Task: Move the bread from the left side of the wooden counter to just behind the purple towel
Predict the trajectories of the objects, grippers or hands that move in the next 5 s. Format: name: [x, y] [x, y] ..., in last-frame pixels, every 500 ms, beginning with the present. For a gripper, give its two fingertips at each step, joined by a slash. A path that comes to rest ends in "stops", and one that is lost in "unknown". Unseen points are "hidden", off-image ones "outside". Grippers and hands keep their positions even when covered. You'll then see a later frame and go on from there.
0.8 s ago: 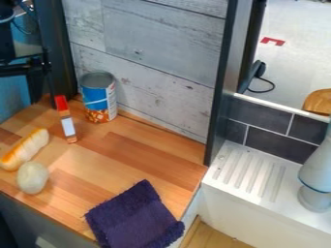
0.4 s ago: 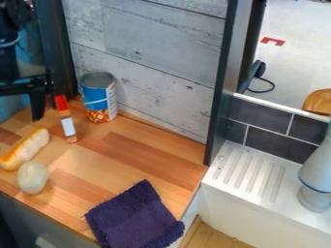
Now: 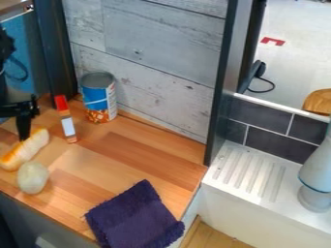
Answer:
bread loaf: [25, 149] [25, 149] [25, 149] [25, 149] [23, 148] [21, 148] [14, 146] [13, 126] [58, 112] [114, 135] [138, 165]
black robot gripper: [23, 140]/[0, 136] [6, 141]/[0, 134] [11, 140]/[0, 132] [19, 149]/[0, 140] [23, 155]/[0, 145] [26, 160]/[1, 150] [22, 159]/[0, 149] [25, 138]/[1, 128] [71, 126]/[42, 114] [123, 151]/[97, 139] [144, 179]/[119, 169]

